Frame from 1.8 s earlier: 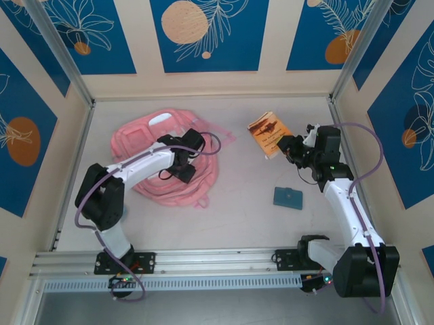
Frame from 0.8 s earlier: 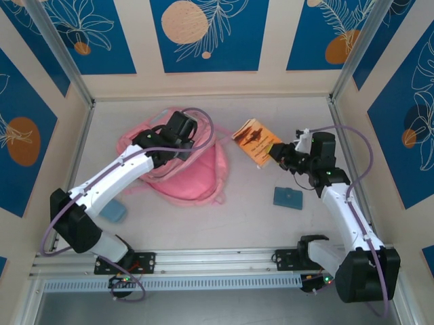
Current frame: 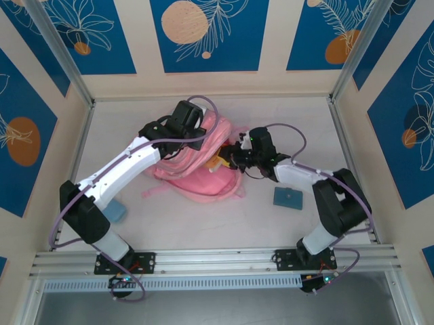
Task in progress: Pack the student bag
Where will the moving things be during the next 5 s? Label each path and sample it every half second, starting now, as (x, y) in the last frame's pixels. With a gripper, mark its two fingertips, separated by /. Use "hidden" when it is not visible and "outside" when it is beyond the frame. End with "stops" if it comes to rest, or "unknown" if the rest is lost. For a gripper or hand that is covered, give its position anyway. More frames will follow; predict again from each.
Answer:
robot's left gripper: (196, 133)/(196, 133) (197, 132)/(197, 132) (197, 131)/(197, 131) (205, 136)/(206, 136) (198, 139)/(217, 142) (153, 176)/(177, 172) (141, 187)/(165, 179) (142, 189)/(165, 180) (157, 191)/(175, 187) (170, 186)/(178, 186) (169, 182)/(178, 183)
robot's right gripper: (217, 155)/(218, 158) (197, 145)/(198, 148) (195, 143)/(201, 154) (224, 169)/(230, 179) (255, 173)/(265, 182) (234, 168)/(246, 173) (218, 163)/(226, 169) (213, 165)/(217, 169) (214, 152)/(215, 153) (212, 139)/(212, 139) (212, 137)/(212, 138)

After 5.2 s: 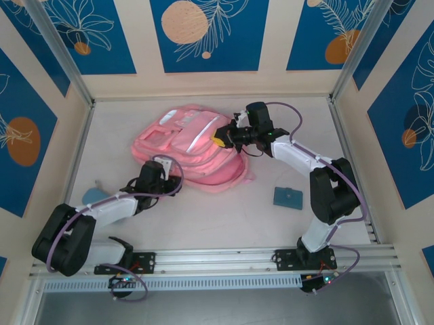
robot's left gripper: (171, 179)/(179, 180) (174, 178)/(177, 179) (176, 179)/(176, 179) (190, 189)/(190, 189) (209, 190)/(209, 190) (221, 187)/(223, 188) (203, 180)/(220, 185) (175, 172)/(198, 171) (169, 173)/(191, 169) (168, 175)/(191, 170) (168, 178)/(189, 172)
robot's right gripper: (212, 137)/(213, 138) (212, 137)/(213, 138) (213, 137)/(213, 138) (216, 142)/(216, 142) (215, 146)/(216, 146) (218, 149)/(219, 150) (244, 157)/(255, 163) (226, 194)/(237, 192) (217, 194)/(224, 192) (218, 191)/(221, 190) (219, 191)/(219, 191)

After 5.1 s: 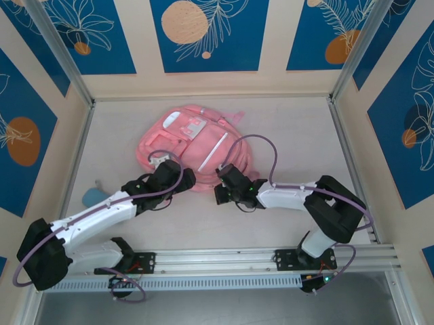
pink backpack: (193, 148) (188, 147) (187, 148) (184, 149) (177, 150) (172, 150) (172, 150) (172, 151) (179, 150) (186, 148) (193, 147)
robot's left gripper: (170, 182)/(189, 175) (184, 184)/(196, 177) (189, 180)/(190, 180) (176, 181)/(183, 177) (147, 183)/(165, 174) (152, 196)/(167, 185) (157, 190)/(170, 180) (164, 187)/(166, 185) (170, 185)/(172, 184) (160, 178)/(165, 175) (156, 183)/(166, 174)
robot's right gripper: (218, 191)/(218, 191) (204, 189)/(204, 189) (218, 191)/(218, 191) (229, 183)/(229, 183) (191, 185)/(191, 185) (182, 190)/(182, 189) (180, 191)/(181, 191) (198, 189)/(198, 189) (215, 183)/(215, 183) (202, 197)/(202, 197) (184, 192)/(184, 192)

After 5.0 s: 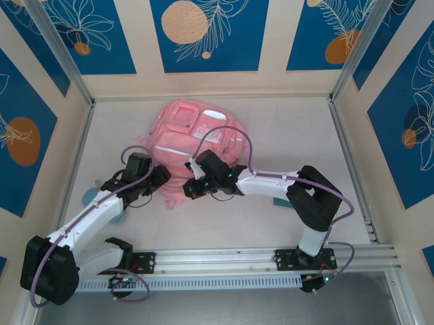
pink backpack: (193, 147) (193, 147) (193, 148) (192, 149) (193, 153) (193, 154) (193, 154) (193, 154) (193, 154) (192, 156) (192, 158)
robot's left gripper: (156, 182)/(166, 174) (167, 184)/(171, 180) (170, 183)/(170, 183) (166, 183)/(166, 183) (161, 188)/(161, 188) (158, 182)/(169, 178) (188, 162)/(201, 166) (192, 169)/(203, 178) (194, 173)/(196, 175) (191, 165)/(191, 166) (191, 165)/(192, 165)
robot's right gripper: (184, 191)/(184, 191) (185, 193)/(185, 193) (199, 193)/(199, 193) (222, 183)/(222, 183) (237, 173)/(237, 173) (235, 166)/(250, 166) (244, 155)/(263, 157) (252, 156)/(271, 161) (251, 156)/(268, 162) (233, 154)/(246, 160) (220, 150)/(229, 157)

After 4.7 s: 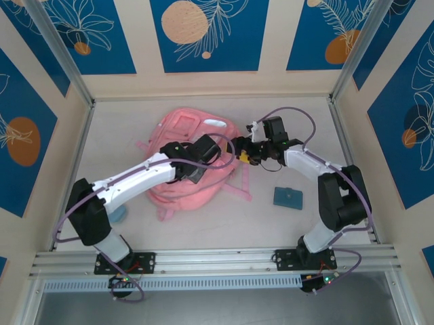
robot's right gripper: (225, 150)/(237, 156) (218, 152)/(228, 160) (217, 149)/(223, 158) (222, 154)/(226, 160) (223, 160)/(226, 163) (219, 158)/(227, 163) (220, 160)/(224, 163) (221, 162)/(224, 163) (221, 161)/(225, 162) (222, 160)/(223, 160) (220, 165)/(221, 165)

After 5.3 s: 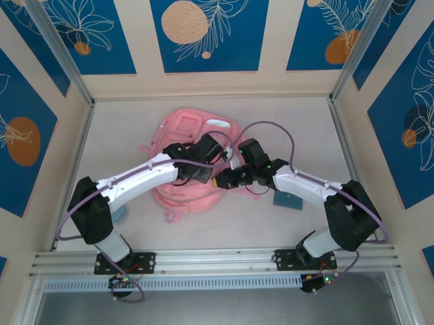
pink backpack: (195, 159) (206, 156) (208, 154) (208, 154) (208, 154) (208, 154) (208, 154) (207, 154) stops
robot's left gripper: (199, 169)/(200, 169) (200, 157)/(214, 165) (209, 162)/(216, 170) (211, 163)/(213, 166) (215, 163)/(215, 163) (215, 163)/(215, 163) (214, 162)/(215, 162) (205, 156)/(215, 159) (202, 170)/(215, 172) (210, 176)/(219, 177) (210, 176)/(210, 176)
robot's right gripper: (215, 182)/(215, 182) (240, 160)/(240, 160) (244, 154)/(244, 154) (244, 153)/(245, 153) (236, 174)/(236, 174) (227, 177)/(229, 177) (232, 159)/(241, 165) (226, 153)/(231, 159) (219, 154)/(223, 158) (218, 154)/(221, 158) (222, 156)/(224, 158)

